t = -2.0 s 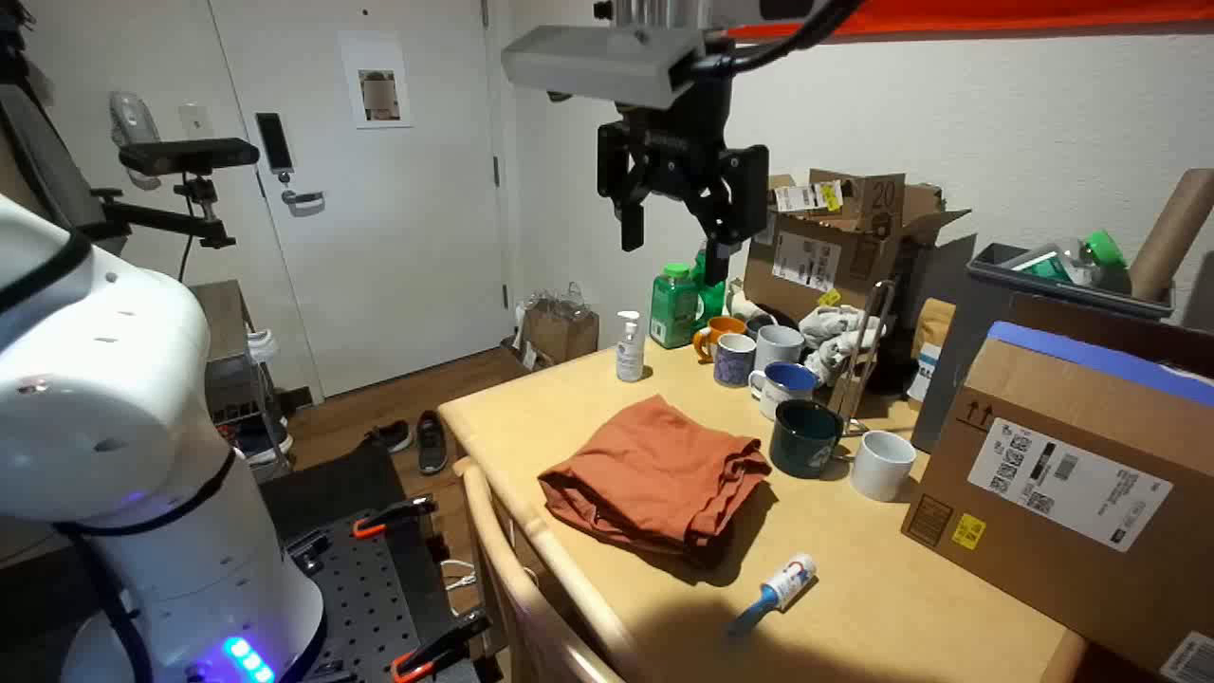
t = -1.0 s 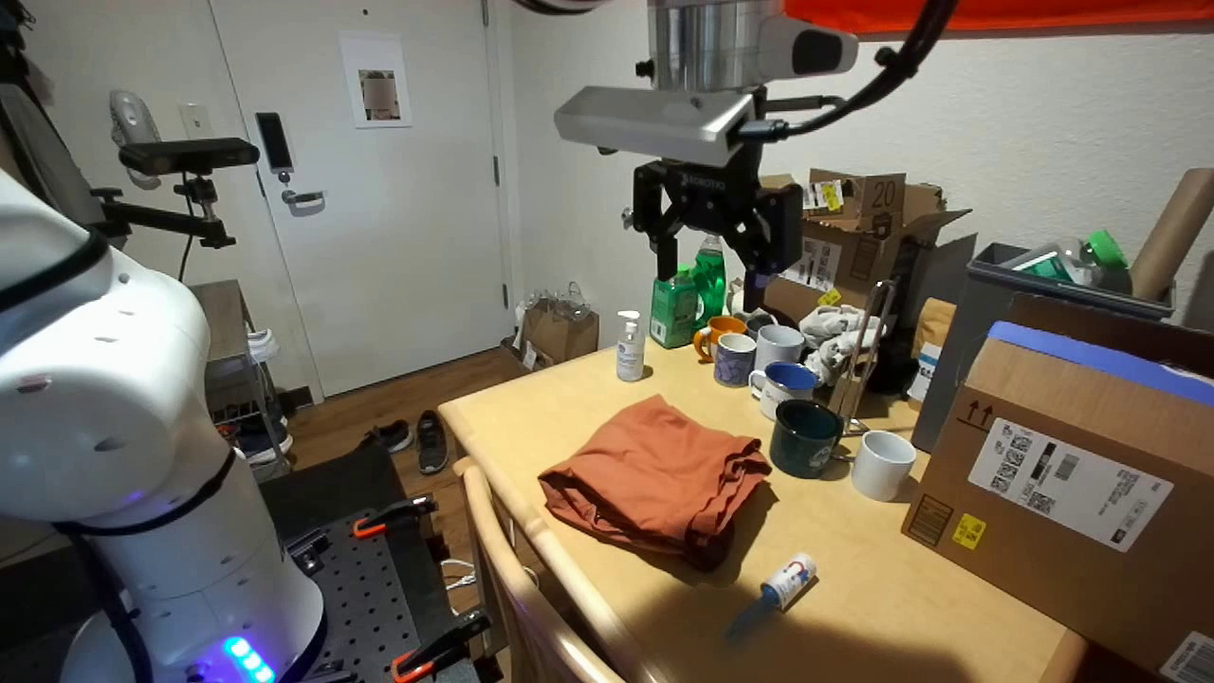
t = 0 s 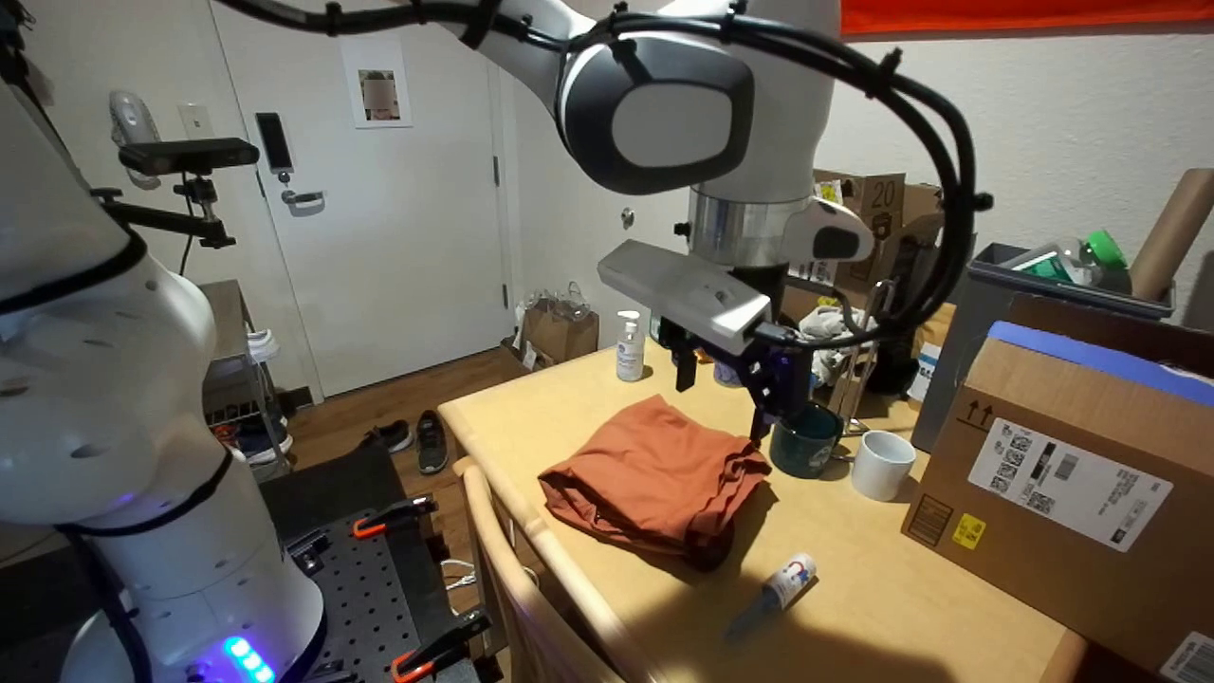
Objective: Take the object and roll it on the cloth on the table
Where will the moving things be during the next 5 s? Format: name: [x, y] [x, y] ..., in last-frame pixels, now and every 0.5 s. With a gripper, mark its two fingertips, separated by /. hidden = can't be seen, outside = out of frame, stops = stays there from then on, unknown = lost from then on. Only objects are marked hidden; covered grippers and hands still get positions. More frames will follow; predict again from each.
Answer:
gripper: [760, 430]/[690, 388] [748, 498]/[688, 443] [754, 551]/[697, 494] [760, 588]/[704, 530] [760, 589]/[704, 531] [762, 588]/[706, 531] [785, 612]/[727, 557] [808, 634]/[747, 582] [811, 641]/[750, 591] [814, 664]/[753, 608] [808, 655]/[748, 603]

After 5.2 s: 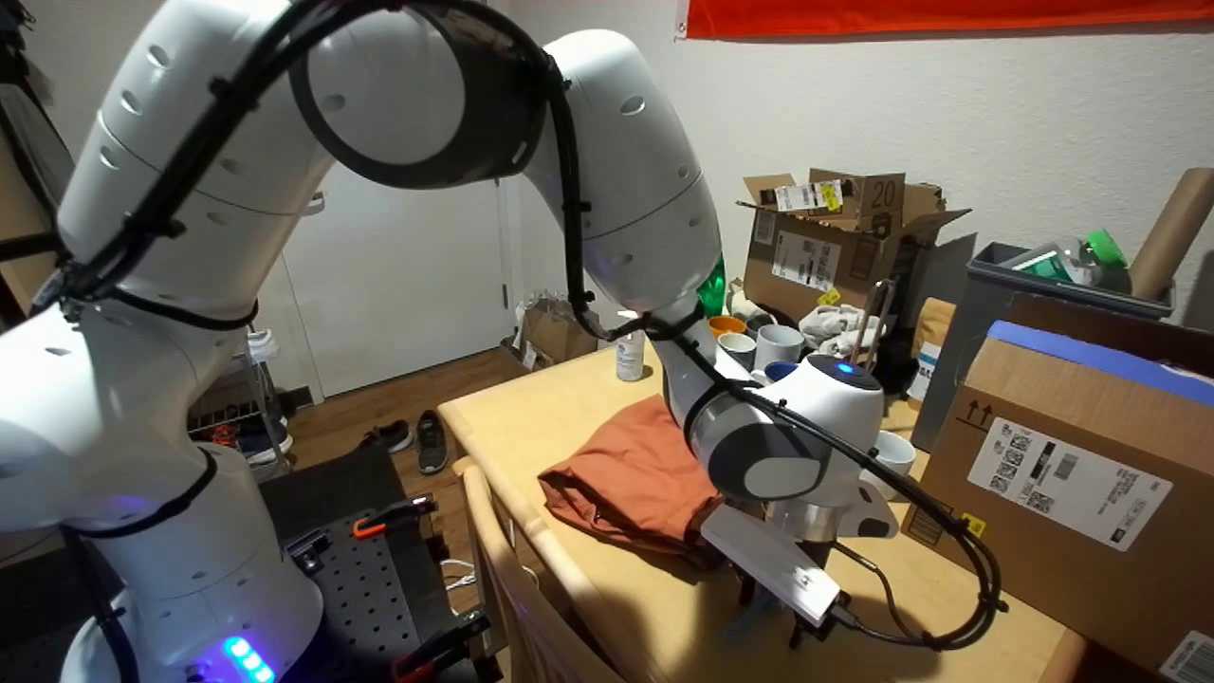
lint roller with blue handle: [776, 592] [781, 596] [787, 596] [784, 584] [769, 551] [741, 504] [711, 475] [683, 455] [654, 437] [637, 427] [629, 427]
gripper: [798, 643]/[749, 603] [776, 623]/[763, 613] [777, 626]/[769, 621] [783, 611]/[775, 606] [768, 577]/[761, 573] [747, 521]/[740, 518] [685, 467]/[680, 464] [668, 466]/[663, 463] [644, 447]/[640, 444] [625, 435]/[621, 433] [613, 441]/[609, 438]

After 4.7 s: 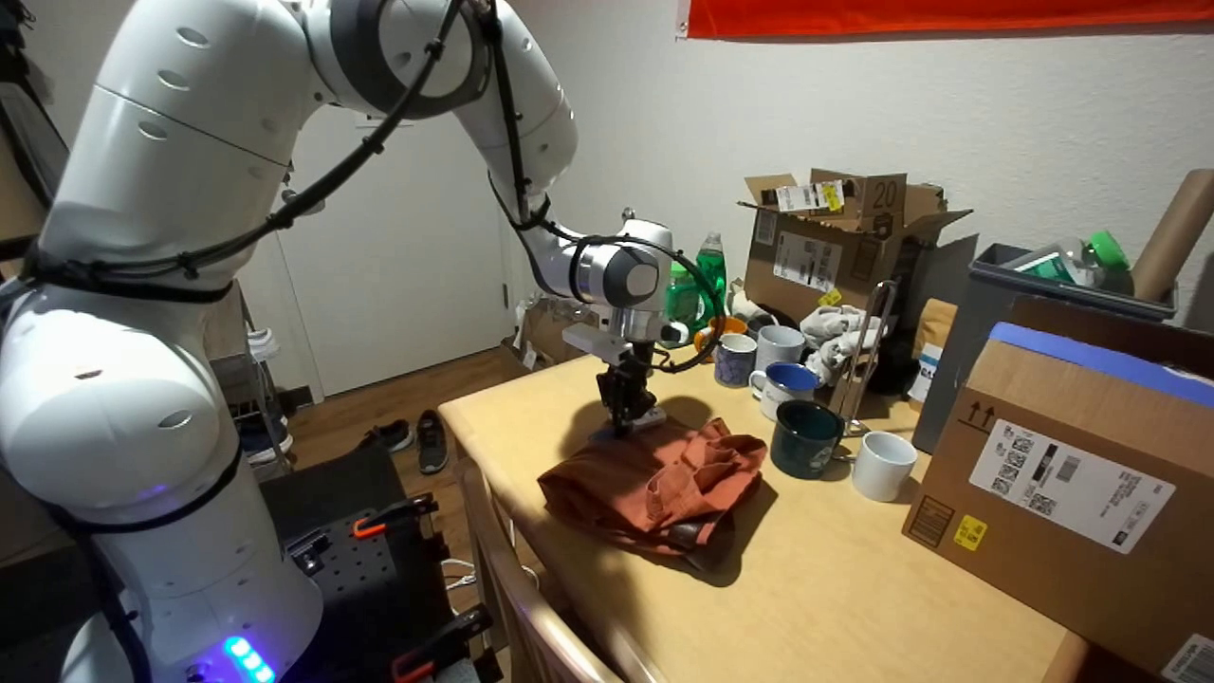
lint roller with blue handle: [632, 425] [627, 429] [623, 433] [618, 437] [618, 440] [630, 447] [643, 458] [656, 473] [674, 489] [688, 498] [680, 513]
gripper: [621, 437]/[617, 434] [608, 446]/[604, 443] [608, 446]/[604, 443] [608, 450]/[604, 448] [609, 453]/[606, 450] [616, 461]/[613, 459] [629, 472]/[626, 469] [643, 488]/[640, 484] [657, 503]/[654, 499] [674, 512]/[671, 507] [665, 527]/[663, 522]

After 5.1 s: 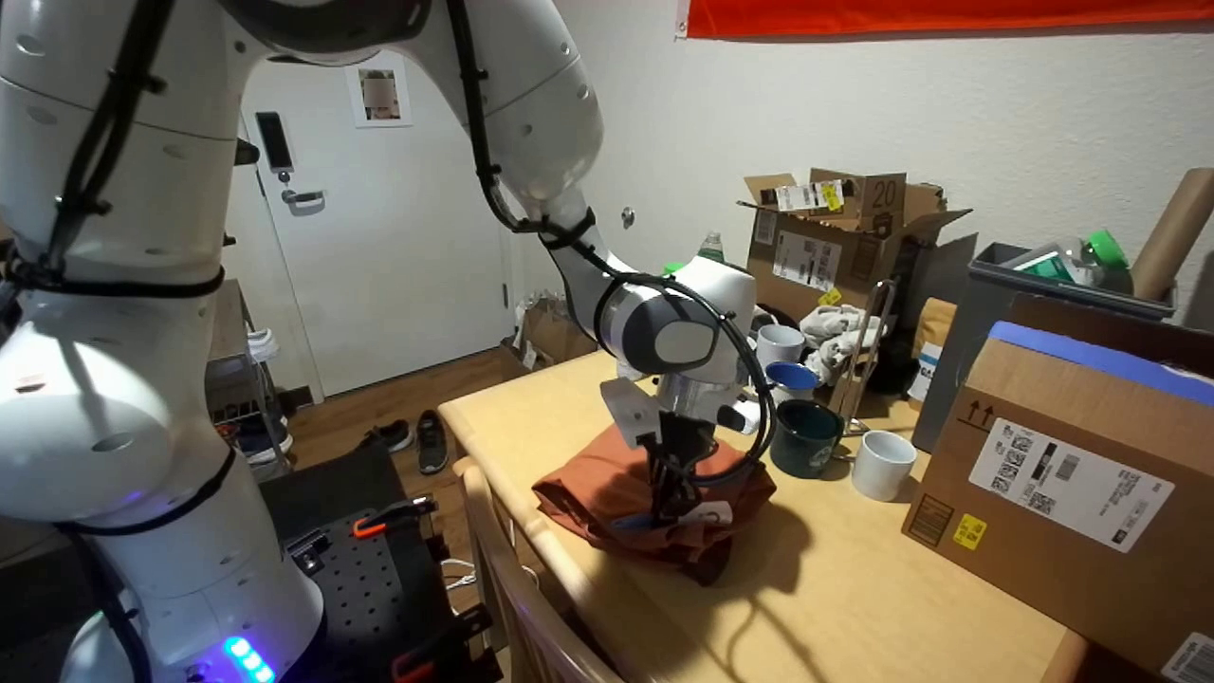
lint roller with blue handle: [677, 518] [670, 506] [649, 510] [634, 512] [627, 505] [616, 495] [588, 473] [560, 452] [547, 451] [547, 459] [560, 472]
gripper: [661, 530]/[658, 525] [657, 515]/[655, 510] [620, 525]/[618, 520] [627, 525]/[625, 520] [615, 522]/[612, 517] [606, 504]/[603, 500] [577, 479]/[574, 476] [546, 462]/[543, 459] [538, 463]/[534, 460] [530, 471]/[528, 468] [549, 485]/[546, 481]

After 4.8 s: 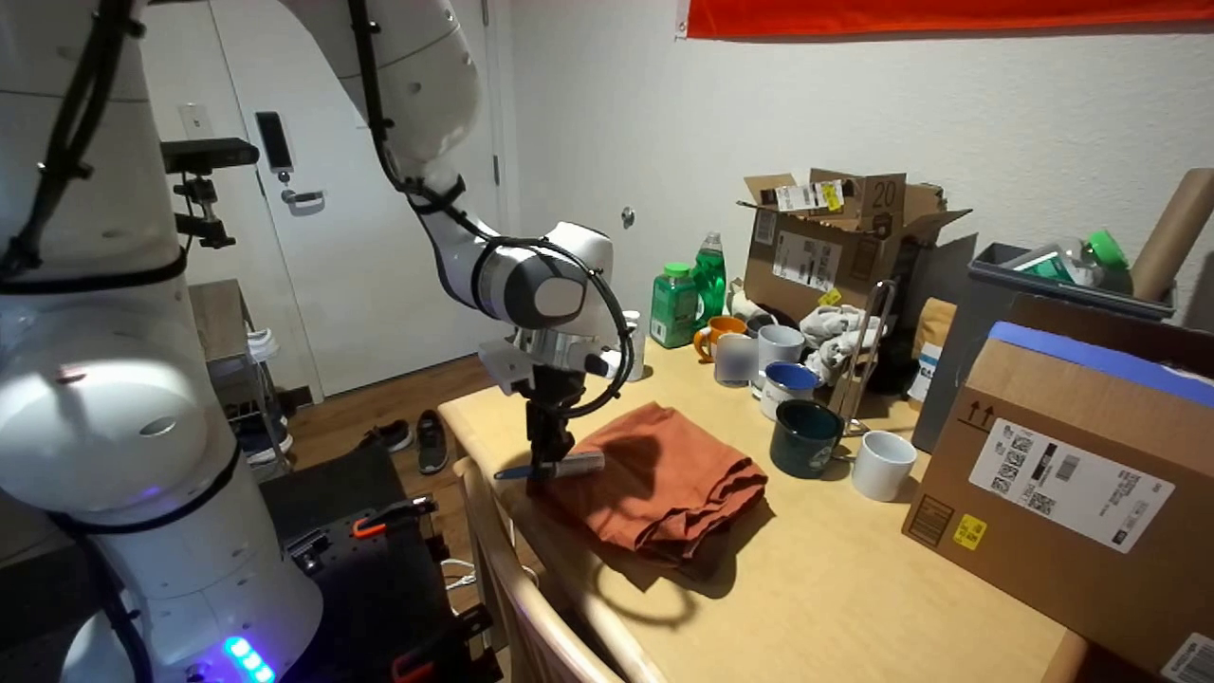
lint roller with blue handle: [554, 467] [570, 481] [585, 494] [599, 508] [611, 524] [625, 532] [650, 510] [675, 488] [693, 481] [704, 486] [716, 492]
gripper: [541, 479]/[538, 475] [557, 493]/[554, 489] [570, 503]/[568, 499] [586, 520]/[583, 515] [597, 538]/[595, 532] [611, 551]/[609, 545] [626, 540]/[624, 534] [655, 500]/[653, 495] [688, 486]/[685, 481] [700, 507]/[697, 502] [705, 512]/[702, 508]

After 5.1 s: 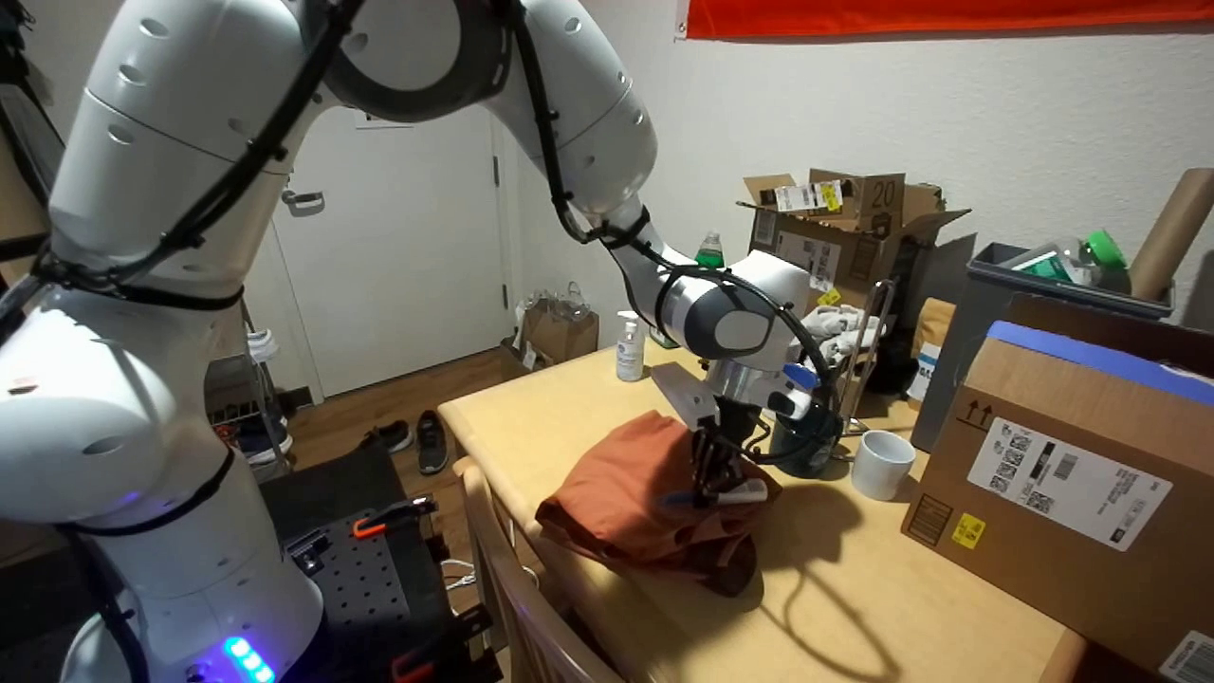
lint roller with blue handle: [719, 493] [683, 473] [647, 453] [620, 443] [590, 434] [572, 422] [555, 409] [552, 403] [565, 406] stops
gripper: [701, 505]/[698, 501] [667, 478]/[663, 474] [636, 467]/[632, 465] [611, 456]/[607, 454] [581, 448]/[577, 446] [563, 430]/[558, 428] [551, 418]/[547, 416] [546, 413]/[543, 410] [560, 417]/[557, 414] [568, 421]/[554, 408] [579, 419]/[551, 397]

